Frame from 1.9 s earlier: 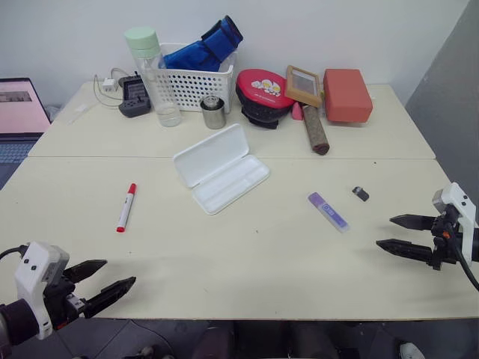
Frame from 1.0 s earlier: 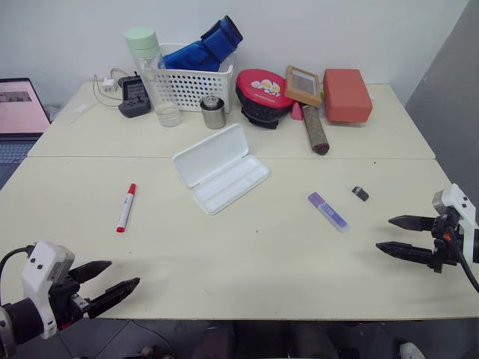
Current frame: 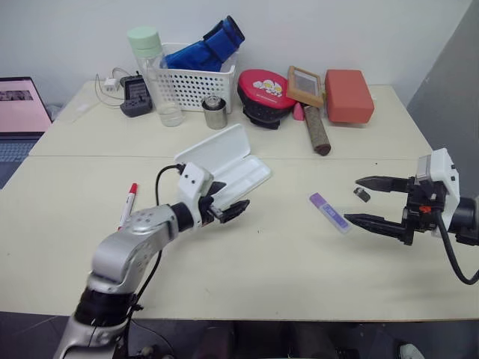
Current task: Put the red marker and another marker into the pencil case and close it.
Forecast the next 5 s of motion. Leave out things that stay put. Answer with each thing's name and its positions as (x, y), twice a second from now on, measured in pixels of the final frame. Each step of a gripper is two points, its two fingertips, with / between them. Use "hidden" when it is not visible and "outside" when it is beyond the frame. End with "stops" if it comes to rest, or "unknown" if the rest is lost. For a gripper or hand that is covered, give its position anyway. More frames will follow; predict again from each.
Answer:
white hinged pencil case: (221, 169) (221, 169) (225, 171) (228, 180) (243, 209) (252, 224) (251, 227) stops
left gripper: (227, 184)/(250, 201) (238, 188)/(259, 205) (243, 194)/(257, 204) (246, 206)/(251, 210) (253, 240)/(255, 245) (256, 258)/(258, 263) (255, 261)/(257, 267) (256, 261)/(258, 277) (252, 207)/(265, 234) (171, 171)/(200, 184) (110, 194)/(145, 192)
right gripper: (356, 182)/(344, 215) (351, 182)/(338, 218) (352, 179)/(339, 215) (356, 179)/(343, 216) (357, 190)/(346, 229) (357, 199)/(348, 239) (354, 204)/(348, 246) (350, 207)/(346, 249) (346, 190)/(343, 237) (332, 173)/(331, 220) (321, 168)/(321, 213)

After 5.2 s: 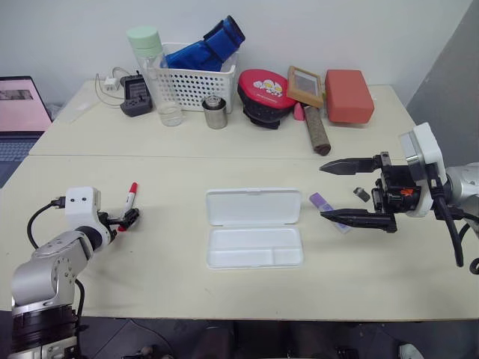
red and white marker: (127, 208) (127, 208) (127, 208) (156, 204) (225, 195) (258, 208) (258, 233) (257, 242) (256, 240) (255, 238) (254, 236)
left gripper: (105, 214)/(138, 210) (117, 211)/(138, 209) (125, 210)/(135, 209) (152, 205)/(159, 207) (217, 194)/(221, 202) (250, 205)/(253, 216) (253, 229)/(255, 239) (259, 227)/(261, 252) (267, 208)/(271, 243) (274, 189)/(279, 229) (278, 175)/(284, 218)
right gripper: (319, 168)/(320, 213) (319, 169)/(320, 214) (320, 169)/(321, 213) (327, 168)/(326, 214) (342, 167)/(340, 214) (347, 181)/(342, 228) (347, 191)/(339, 237) (347, 191)/(338, 237) (343, 195)/(331, 232) (339, 200)/(323, 226) (335, 205)/(315, 222)

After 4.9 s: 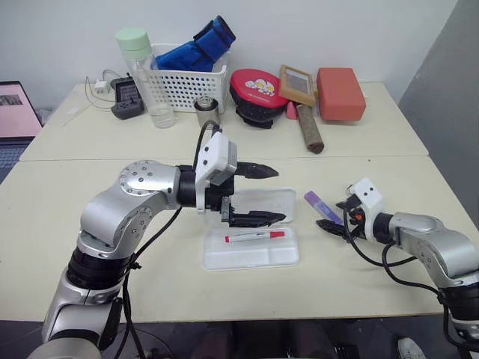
flat purple pencil lead box: (329, 212) (331, 211) (334, 210) (288, 238) (246, 247) (236, 255) (234, 259) stops
left gripper: (279, 174)/(286, 217) (265, 183)/(269, 226) (248, 194)/(249, 236) (209, 209)/(209, 253) (205, 216)/(204, 263) (207, 218)/(206, 266) (207, 218)/(206, 265) (219, 201)/(221, 246) (270, 164)/(282, 203) (278, 159)/(290, 198) (276, 159)/(289, 198)
right gripper: (335, 204)/(316, 221) (337, 207)/(323, 221) (341, 209)/(334, 219) (294, 232)/(292, 248) (254, 239)/(251, 255) (243, 246)/(242, 263) (239, 242)/(239, 264) (263, 213)/(258, 248) (356, 173)/(337, 193) (358, 179)/(340, 195) (353, 186)/(346, 191)

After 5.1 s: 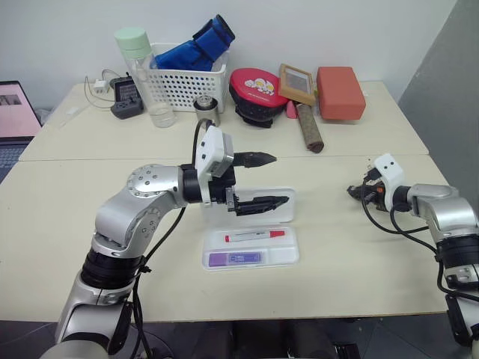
white hinged pencil case: (250, 228) (250, 228) (250, 228) (250, 228) (250, 228) (250, 228) (250, 228) (245, 236) (247, 242) (248, 247) (249, 248)
small black eraser: (356, 192) (316, 215) (284, 252) (284, 257) (284, 257) (284, 257) (284, 257) (284, 257) hidden hidden hidden
left gripper: (276, 159)/(289, 198) (245, 188)/(248, 231) (230, 209)/(228, 256) (228, 209)/(226, 255) (209, 196)/(212, 239) (180, 175)/(190, 215) (177, 178)/(188, 218) (177, 179)/(189, 219) (187, 191)/(195, 232) (198, 203)/(203, 246) (202, 202)/(208, 244)
right gripper: (352, 188)/(347, 191) (311, 210)/(309, 219) (280, 241)/(279, 255) (278, 236)/(280, 263) (274, 202)/(274, 229) (269, 153)/(264, 163) (257, 176)/(256, 179) (254, 195)/(254, 198) (256, 218)/(256, 221) (257, 237)/(256, 240) (258, 234)/(258, 237)

